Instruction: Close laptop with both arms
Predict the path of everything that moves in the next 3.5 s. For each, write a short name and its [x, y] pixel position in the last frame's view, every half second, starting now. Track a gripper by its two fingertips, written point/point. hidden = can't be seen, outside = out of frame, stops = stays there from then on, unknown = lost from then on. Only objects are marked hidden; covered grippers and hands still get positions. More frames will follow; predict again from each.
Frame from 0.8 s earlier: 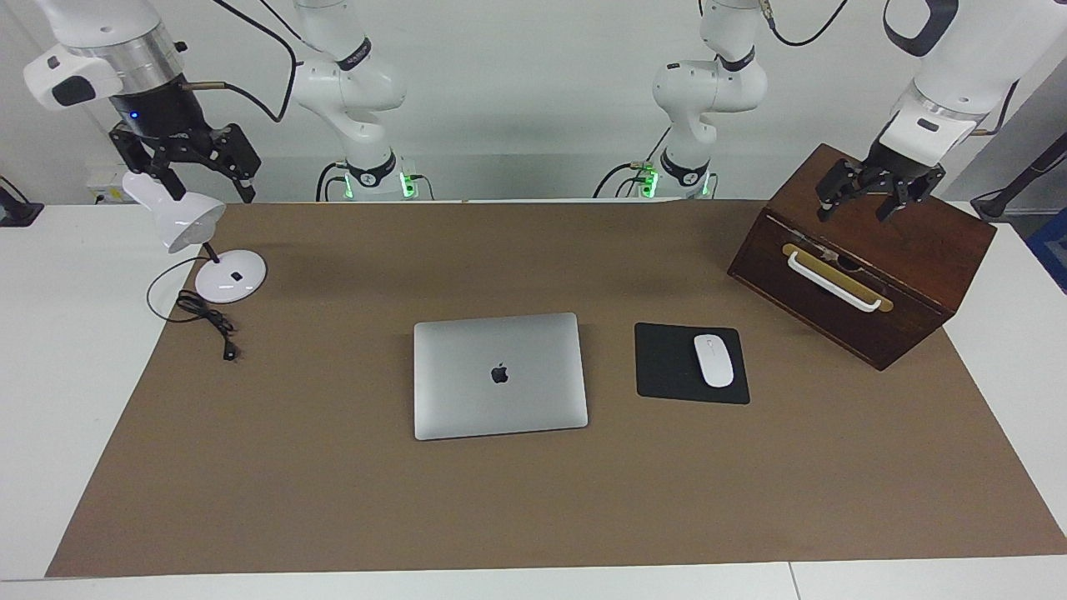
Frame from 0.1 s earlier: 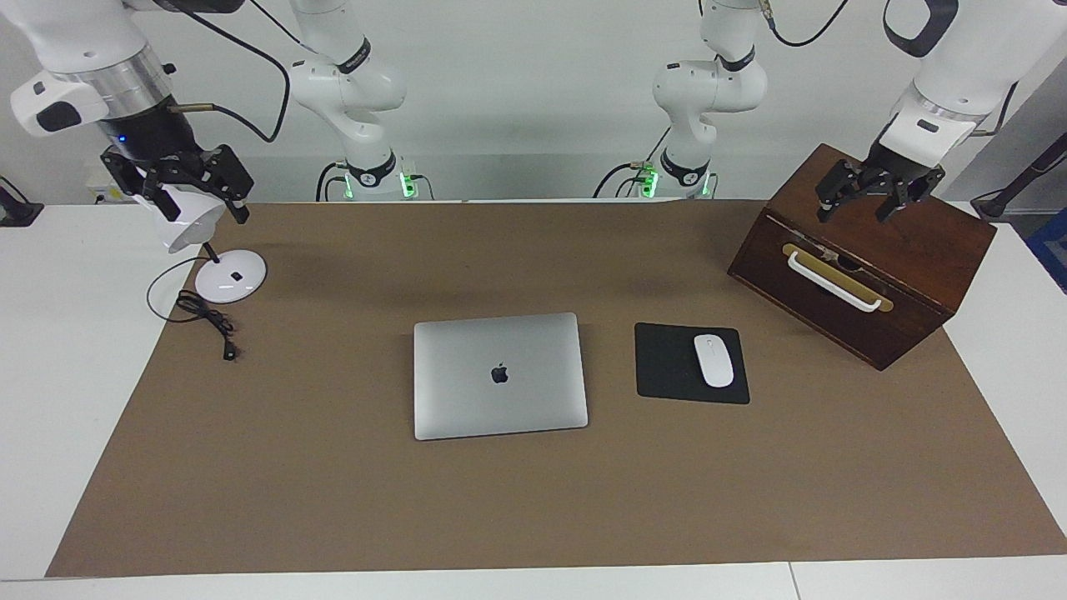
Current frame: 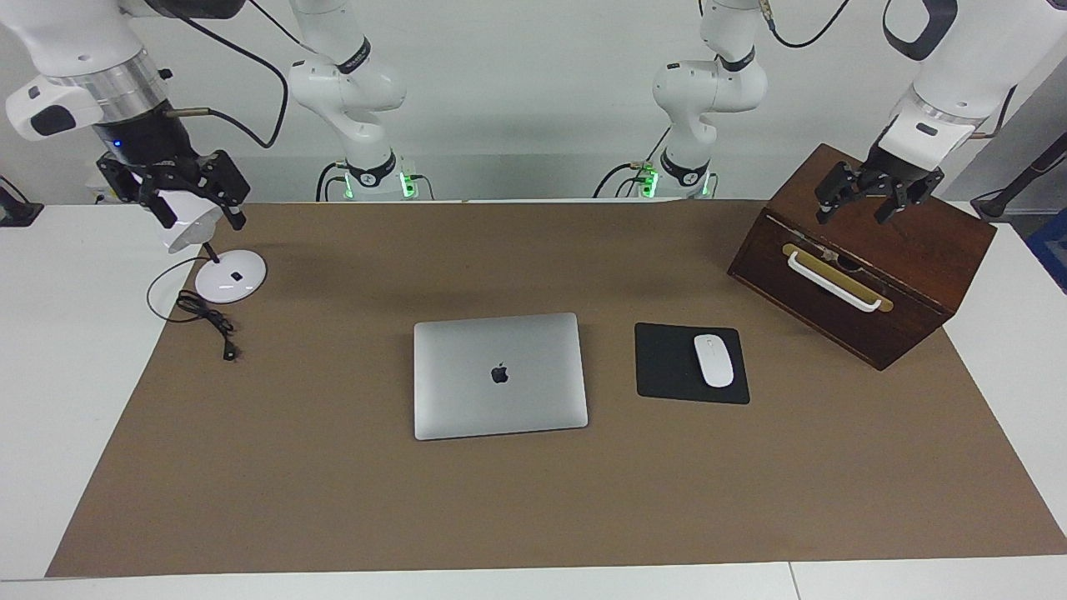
robot's right gripper: [174, 223]/[239, 225] [173, 245]/[237, 246] [171, 242]/[236, 243] [172, 253]/[239, 252] [177, 253]/[244, 251] [183, 255]/[249, 252] [199, 240]/[263, 236] [199, 243]/[263, 239]

